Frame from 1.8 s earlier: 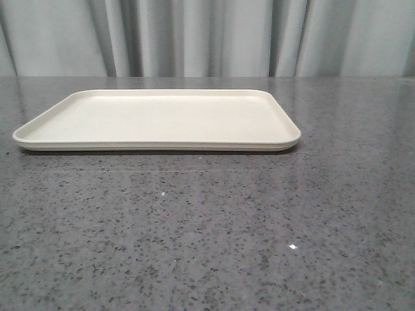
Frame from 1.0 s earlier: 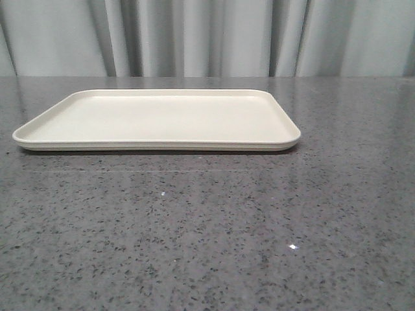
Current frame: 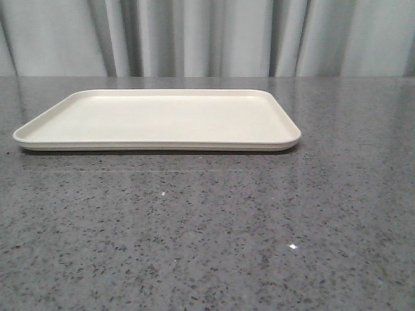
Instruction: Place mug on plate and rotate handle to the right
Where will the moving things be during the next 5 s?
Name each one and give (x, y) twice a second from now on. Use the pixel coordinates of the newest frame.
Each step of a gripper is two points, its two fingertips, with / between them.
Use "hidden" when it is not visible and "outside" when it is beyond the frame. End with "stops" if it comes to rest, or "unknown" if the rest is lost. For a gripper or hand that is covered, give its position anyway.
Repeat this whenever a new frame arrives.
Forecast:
white smiley mug with black handle: hidden hidden hidden hidden hidden (141, 29) (148, 66) (154, 80) (157, 87) (157, 87) (159, 93)
left gripper: outside outside outside outside outside outside (118, 53)/(125, 53) (125, 67)/(132, 67) (128, 76)/(136, 75) (128, 76)/(136, 75) (124, 76)/(139, 75)

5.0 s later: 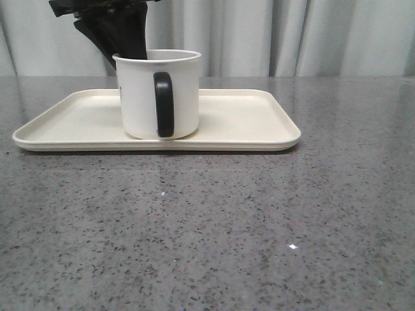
left gripper: (124, 76)/(139, 75) (120, 76)/(150, 74) outside outside outside outside outside outside outside outside outside

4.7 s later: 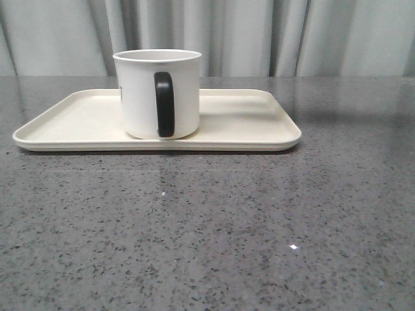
white smiley mug with black handle: (159, 93) (159, 93) (159, 93) (161, 93) (166, 92) (171, 91) (177, 61) (183, 10) (178, 32) (170, 56) (159, 51)
right gripper: outside (169, 30)/(191, 30) (170, 50)/(188, 51) (171, 66)/(187, 67) (176, 67)/(187, 68) (179, 67)/(187, 68) outside outside outside (154, 32)/(161, 31) (142, 26)/(150, 24)

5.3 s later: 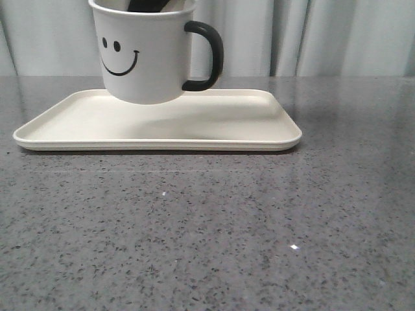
white smiley mug with black handle: (150, 47) (145, 44) (158, 55) (171, 66) (179, 74) (180, 79) (181, 85) (179, 90) (170, 91) (164, 91) (164, 91)
right gripper: (130, 20)/(139, 19) (122, 17)/(130, 16) (135, 30)/(144, 29) (149, 42)/(157, 41) (157, 52)/(165, 51) (158, 57)/(166, 56) (159, 63)/(167, 62) (158, 68)/(166, 66) (149, 68)/(157, 67) (143, 69)/(152, 67) (143, 69)/(152, 67)

